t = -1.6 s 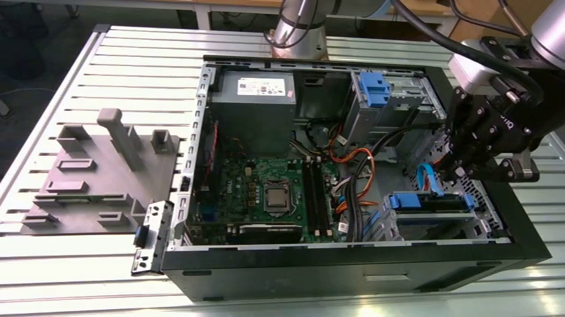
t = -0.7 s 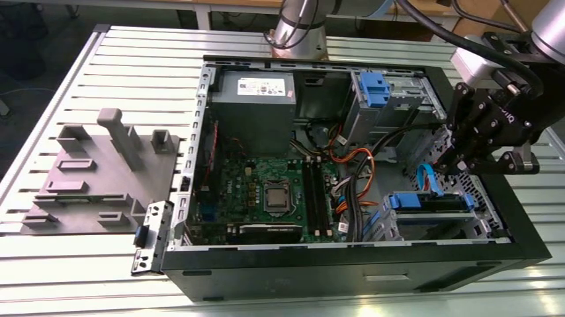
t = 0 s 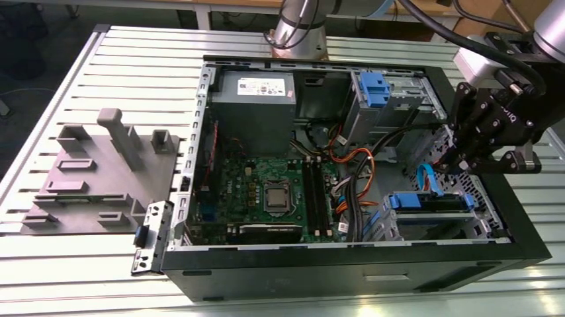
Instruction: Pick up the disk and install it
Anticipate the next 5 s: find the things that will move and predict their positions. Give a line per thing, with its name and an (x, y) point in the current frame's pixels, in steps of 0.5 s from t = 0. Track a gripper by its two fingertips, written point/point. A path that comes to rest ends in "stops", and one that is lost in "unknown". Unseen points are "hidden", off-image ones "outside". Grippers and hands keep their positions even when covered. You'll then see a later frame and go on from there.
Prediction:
black SATA power connector: (446, 169) (447, 167) (449, 165) (451, 165) (453, 164) stops
gripper: (448, 164)/(453, 173) (447, 161)/(451, 170) (448, 161)/(452, 169) (448, 160)/(452, 169) (446, 155)/(456, 175) (446, 152)/(458, 176) (451, 151)/(463, 175) (457, 151)/(469, 175) stops

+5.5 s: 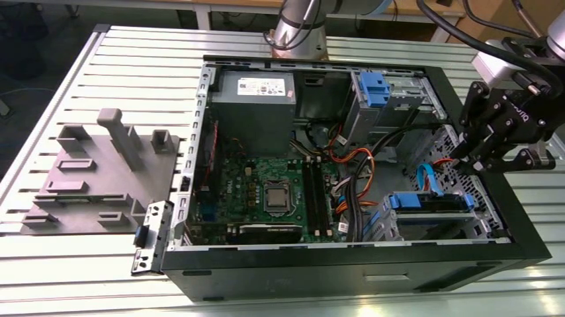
black SATA power connector: (456, 163) (456, 164) (456, 165) (456, 165) (456, 166) (455, 166) (451, 166) (451, 169) (451, 172) stops
gripper: (459, 159)/(467, 174) (459, 159)/(466, 173) (460, 161)/(465, 171) (460, 161)/(465, 171) (461, 164)/(463, 168) (461, 164)/(463, 168) (457, 164)/(460, 168) (454, 165)/(457, 170) (455, 169)/(457, 173) (455, 170)/(458, 175) (456, 173)/(459, 178)

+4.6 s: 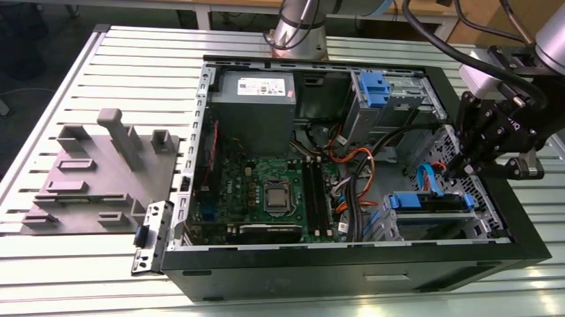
black SATA power connector: (451, 175) (452, 177) (453, 178) (453, 178) (453, 179) (454, 180) (455, 183) stops
gripper: (456, 171)/(458, 176) (457, 174)/(459, 179) (457, 175)/(459, 179) (457, 175)/(459, 179) (457, 175)/(459, 179) (458, 178)/(461, 182) (460, 182)/(462, 186) (458, 183)/(460, 187) stops

